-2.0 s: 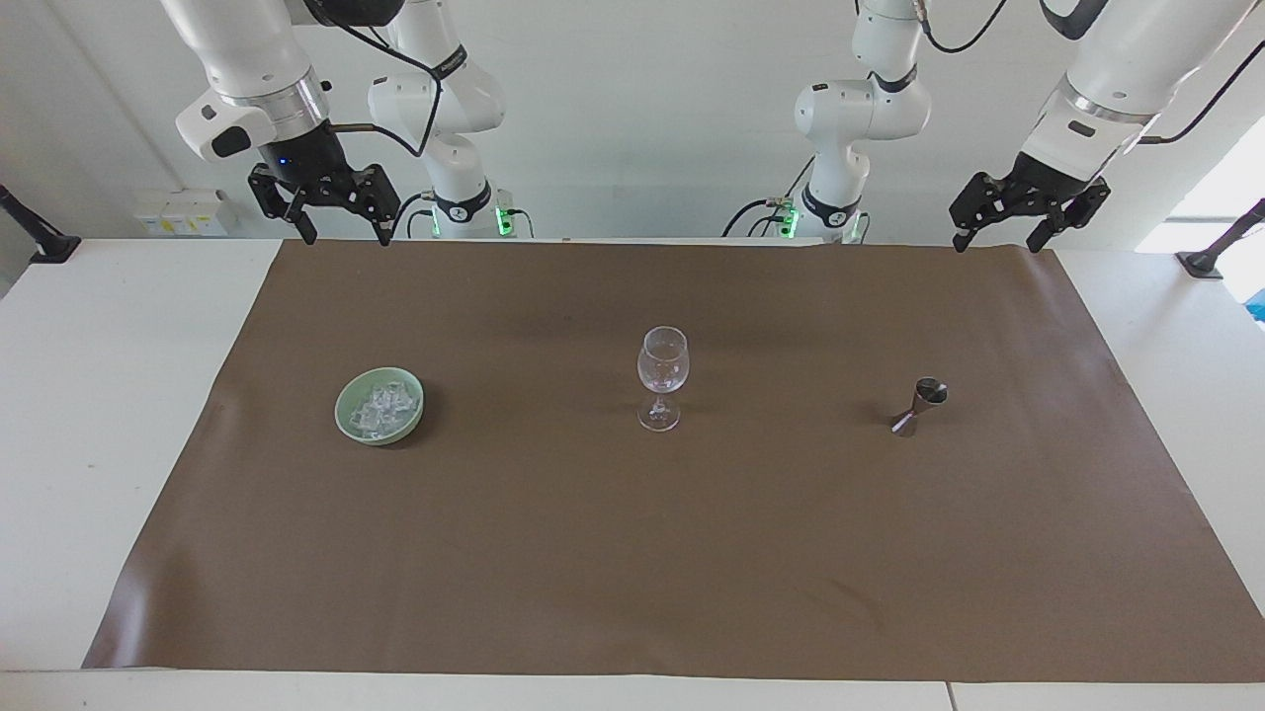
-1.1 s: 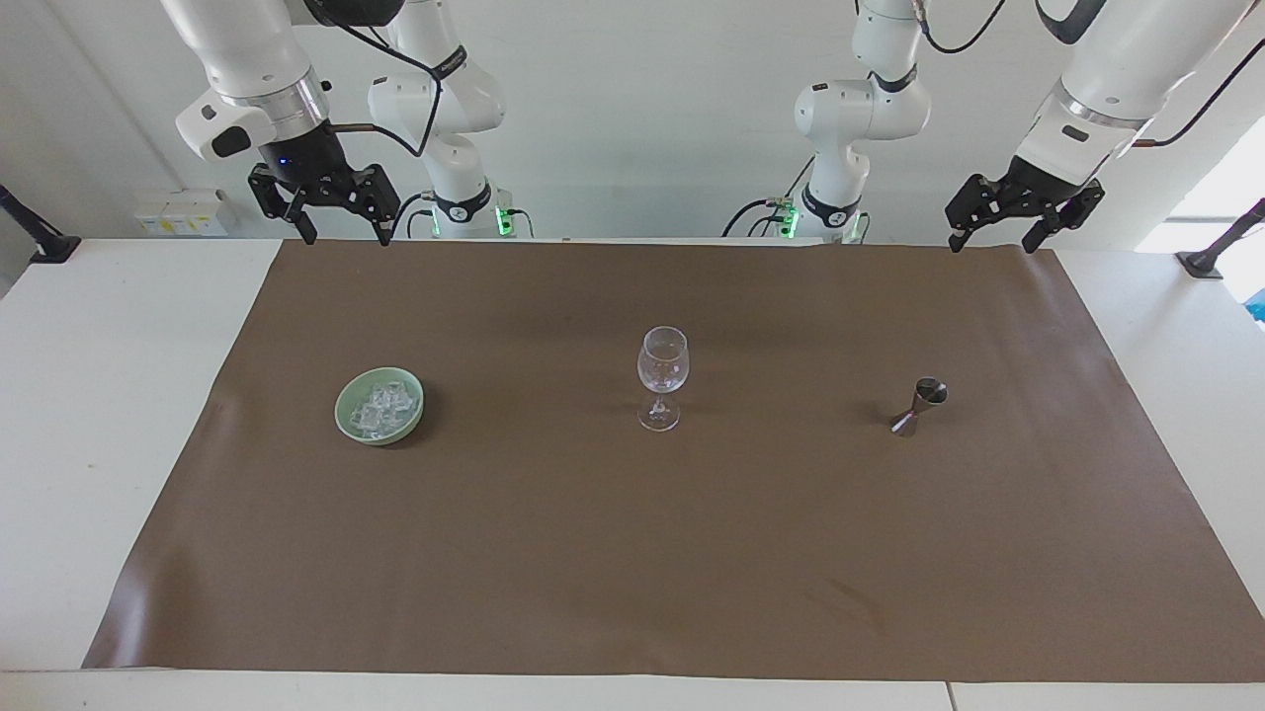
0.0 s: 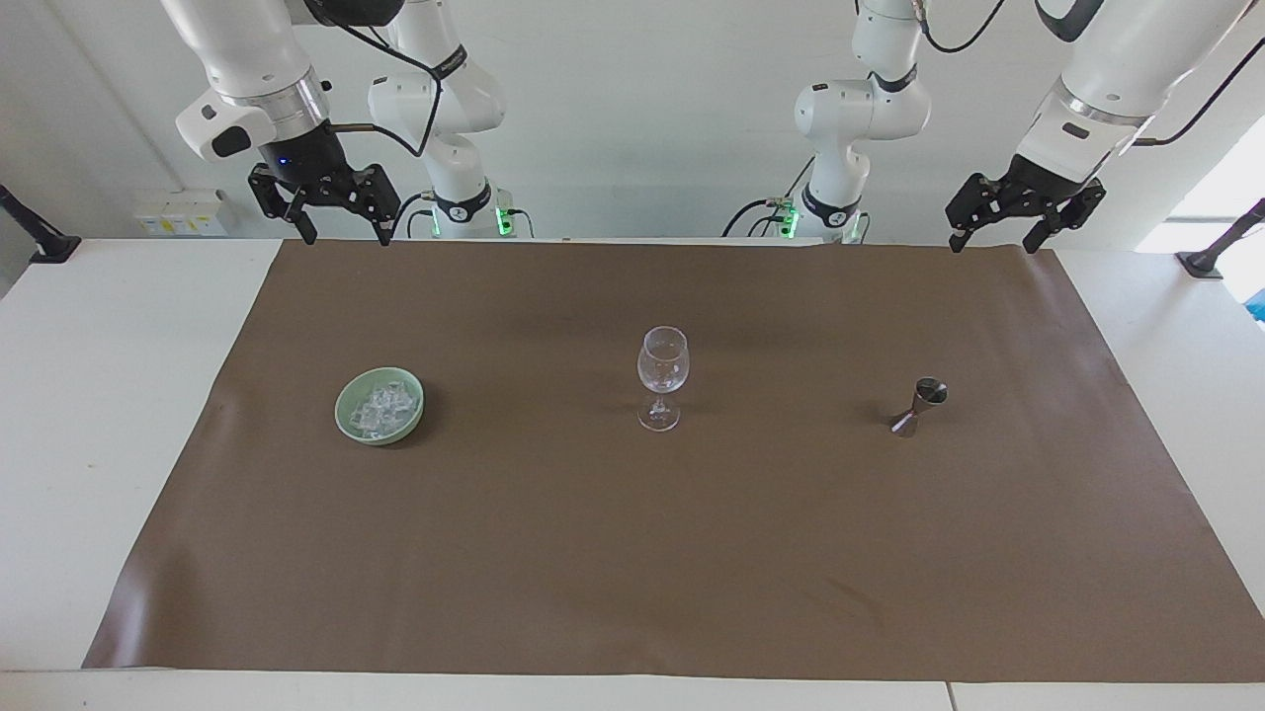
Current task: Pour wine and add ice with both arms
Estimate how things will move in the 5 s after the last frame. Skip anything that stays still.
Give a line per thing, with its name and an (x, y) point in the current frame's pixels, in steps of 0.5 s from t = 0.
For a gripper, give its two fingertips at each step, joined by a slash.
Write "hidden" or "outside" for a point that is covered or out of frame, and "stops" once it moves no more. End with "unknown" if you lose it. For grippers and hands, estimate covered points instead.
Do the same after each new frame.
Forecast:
robot's left gripper: (958, 247)/(1027, 247) (958, 248)/(1027, 248) (957, 251)/(1026, 251) (959, 253)/(1028, 254) (959, 253)/(1028, 255) (959, 254)/(1028, 256) (958, 259)/(1027, 261) (968, 290)/(1037, 291) (988, 327)/(1046, 323) (993, 341)/(1032, 324) (998, 363)/(1020, 332)

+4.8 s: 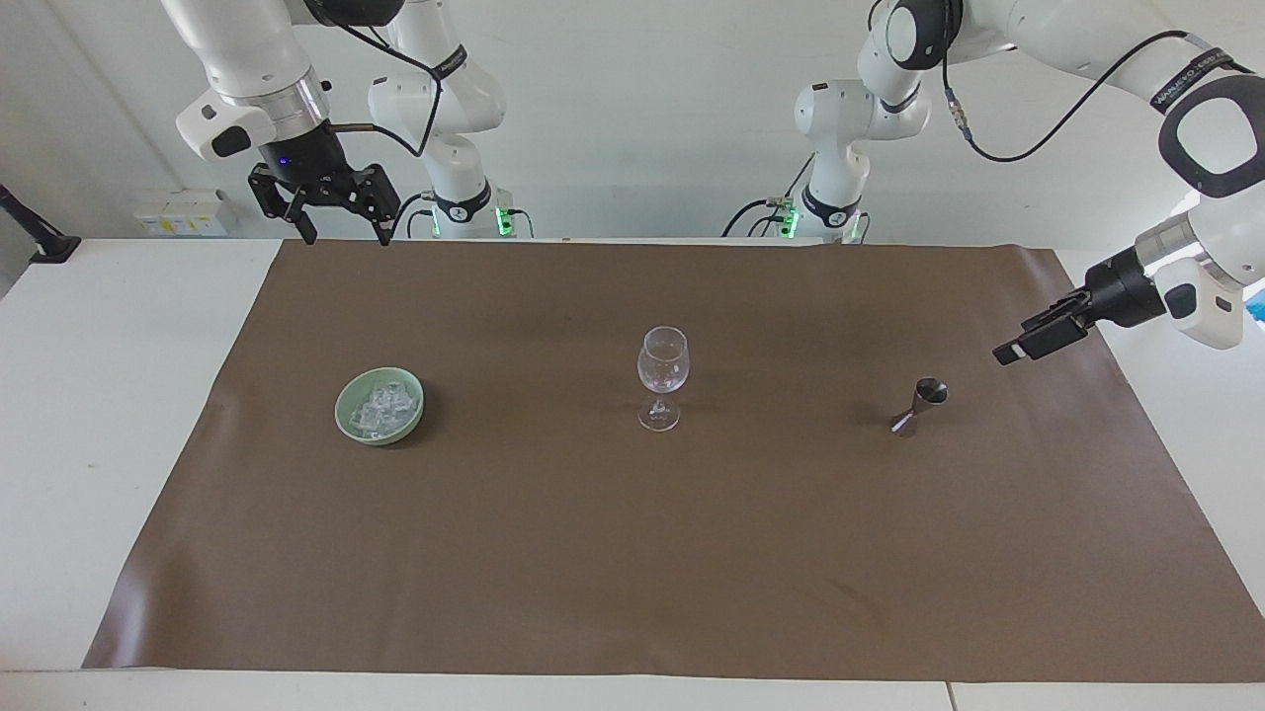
robot's left gripper: (1001, 357)/(1027, 330) (1005, 372)/(1013, 333) (1023, 381)/(1013, 336) (1021, 391)/(1003, 342) (1008, 406)/(986, 355) (994, 416)/(969, 366) (977, 424)/(951, 376) (958, 425)/(928, 381) (951, 424)/(917, 383) (937, 427)/(899, 388) (937, 431)/(894, 394)

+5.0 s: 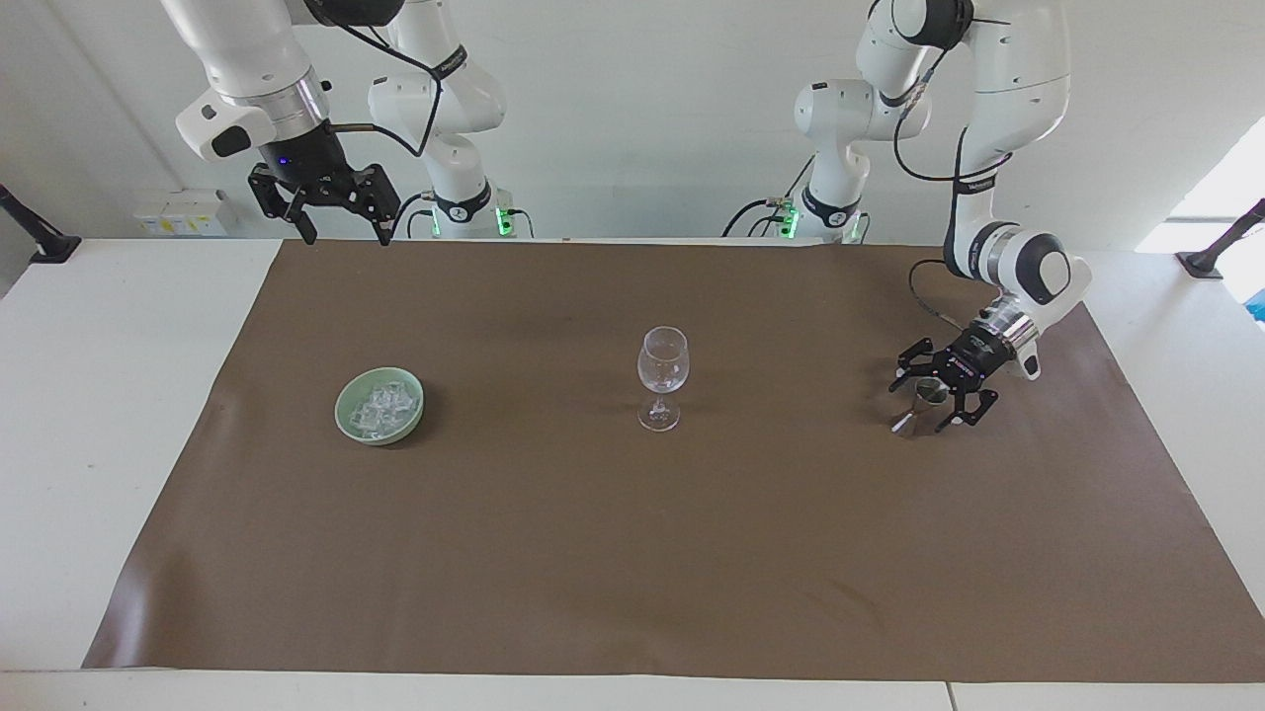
metal jigger: (919, 407) (919, 407) (919, 407) (920, 407) (923, 407) (928, 402) (920, 392) (880, 382) (836, 366) (791, 349) (757, 334)
robot's left gripper: (937, 431)/(895, 394) (934, 433)/(891, 396) (924, 429)/(897, 406) (918, 424)/(907, 415) (920, 425)/(909, 416) (932, 419)/(921, 411) (918, 413)/(906, 405) (882, 404)/(869, 395) (840, 389)/(827, 381) (790, 369)/(778, 361) (760, 353)/(748, 347)

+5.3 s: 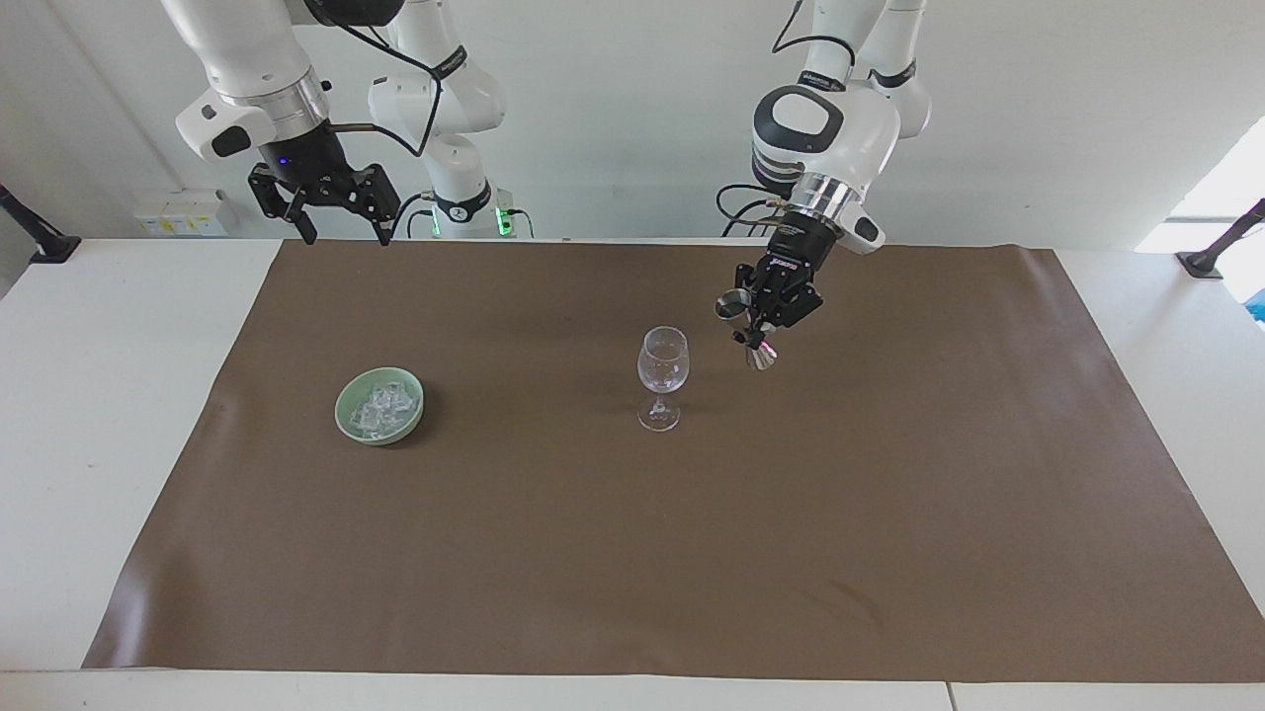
metal jigger: (745, 328) (741, 330) (732, 334) (722, 336) (715, 338) (715, 338) (715, 339) (717, 338) (711, 338) stops
robot's left gripper: (752, 347)/(741, 342) (749, 350)/(739, 346) (738, 353)/(730, 350) (723, 352)/(716, 350) (721, 355)/(716, 354) (720, 353)/(716, 352) (720, 356)/(717, 355) (719, 355)/(718, 355) (713, 353)/(711, 353) stops

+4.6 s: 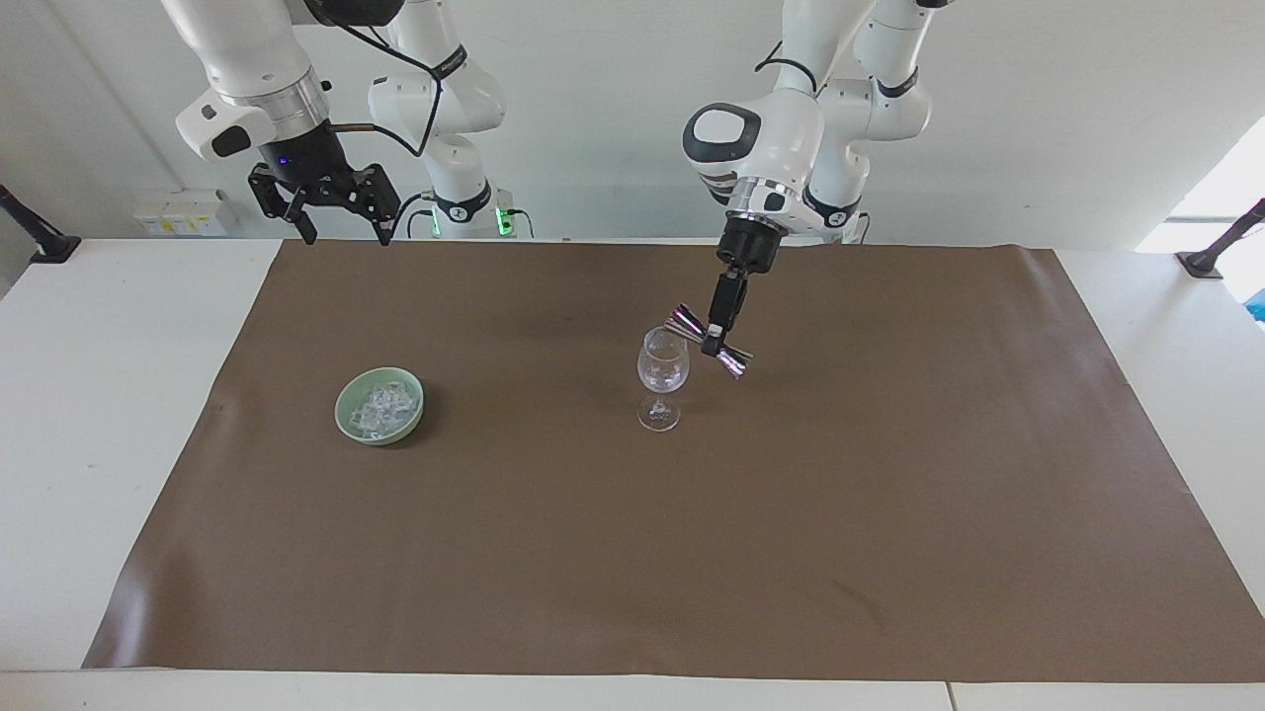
metal jigger: (708, 340) (705, 341) (703, 342) (699, 346) (696, 346) (696, 347) (699, 349) (700, 351) (706, 362) (739, 376) (784, 388)
robot's left gripper: (710, 355)/(711, 356) (708, 355)/(711, 357) (703, 355)/(708, 358) (698, 358)/(703, 361) (694, 358)/(701, 362) (695, 360)/(702, 363) (701, 362)/(707, 365) (702, 365)/(705, 366) (706, 376)/(706, 376) (738, 391)/(736, 390) (790, 404)/(783, 402)

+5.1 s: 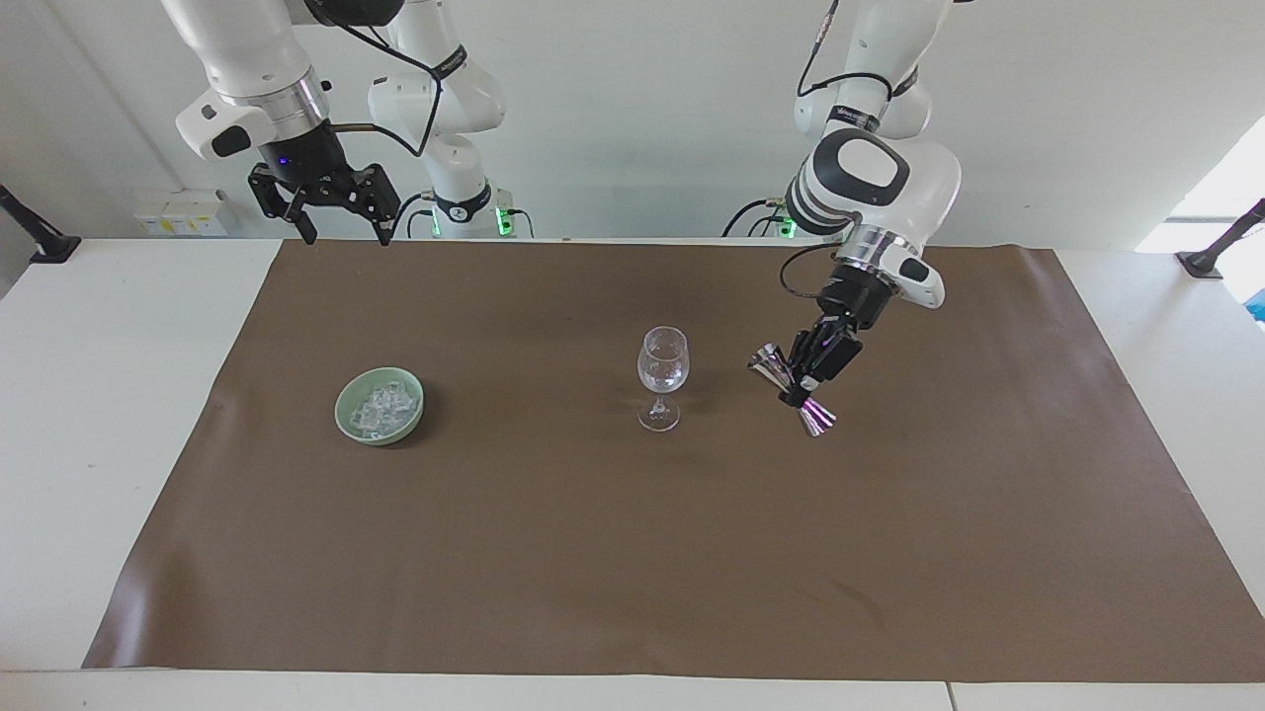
metal jigger: (791, 389) (841, 393) (883, 385) (922, 369) (946, 366) (965, 379) (978, 391) (973, 400) (957, 404) (947, 410) (939, 413)
robot's left gripper: (796, 405)/(790, 403) (848, 411)/(838, 408) (887, 401)/(876, 396) (924, 385)/(912, 378) (946, 384)/(933, 376) (974, 391)/(961, 381) (979, 413)/(966, 403) (971, 419)/(958, 409) (954, 424)/(942, 414) (945, 430)/(933, 421) (935, 434)/(923, 425)

